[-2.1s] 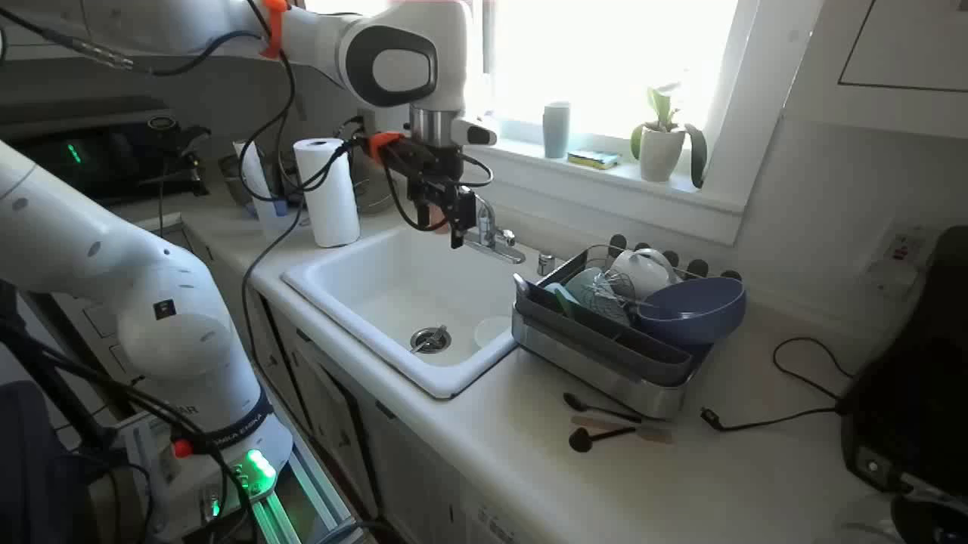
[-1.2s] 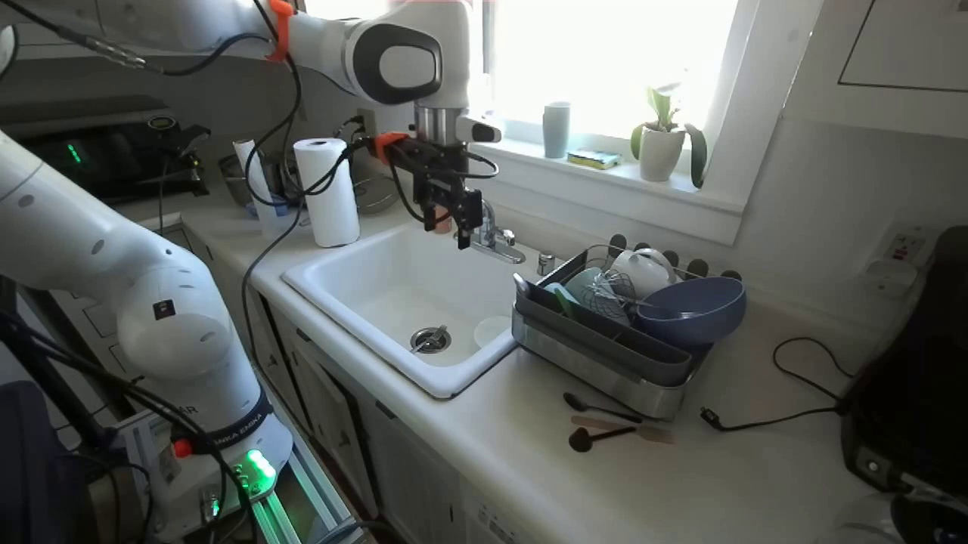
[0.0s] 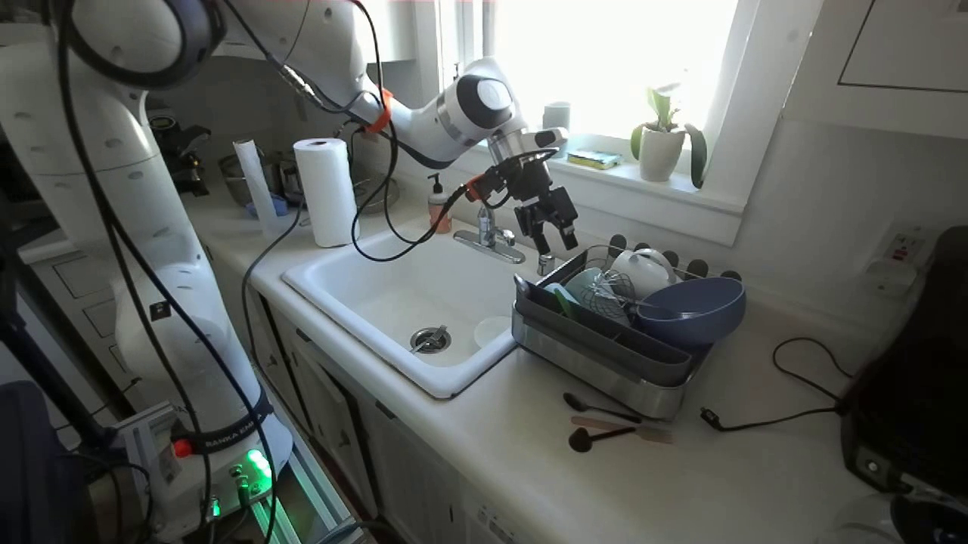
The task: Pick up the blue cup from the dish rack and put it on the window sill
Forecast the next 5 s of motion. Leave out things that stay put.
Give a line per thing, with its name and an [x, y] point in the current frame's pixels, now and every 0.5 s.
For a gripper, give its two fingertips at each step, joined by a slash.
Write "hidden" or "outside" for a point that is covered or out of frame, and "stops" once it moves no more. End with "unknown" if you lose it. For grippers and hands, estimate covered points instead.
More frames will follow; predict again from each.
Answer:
light blue cup: [596, 298] [596, 298] [596, 298] [596, 298] [595, 295] [595, 292] [594, 289] [591, 282] [584, 262] [575, 235] [557, 201]
gripper: [572, 246]/[547, 252] [575, 247]/[551, 252] [580, 256]/[558, 261] [598, 268]/[579, 272] [600, 276]/[590, 278] [594, 274]/[593, 274] [595, 264]/[595, 264] [587, 257]/[586, 257] [585, 238]/[585, 238] [577, 214]/[576, 214] [562, 179]/[562, 179]

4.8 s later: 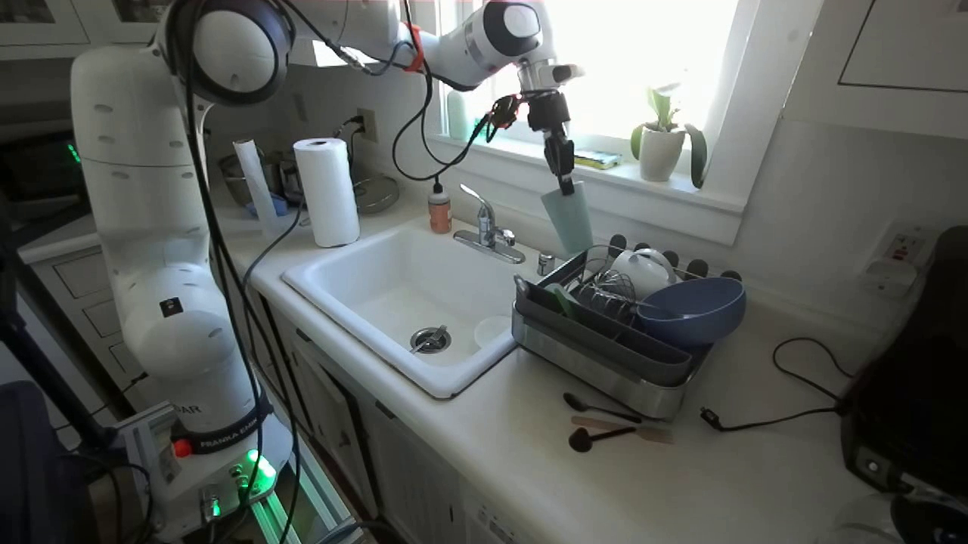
light blue cup: [569, 218] [540, 176] [519, 140] [517, 130] [519, 129] [512, 124] [511, 119] [516, 121] [519, 122] stops
gripper: [570, 194]/[569, 194] [545, 158]/[544, 158] [522, 125]/[521, 124] [522, 121]/[522, 120] [521, 120]/[521, 119] [515, 117]/[515, 116] [513, 111]/[513, 110] [517, 116]/[517, 115] [520, 115]/[520, 114] [521, 116]/[522, 107] [525, 115]/[525, 94]

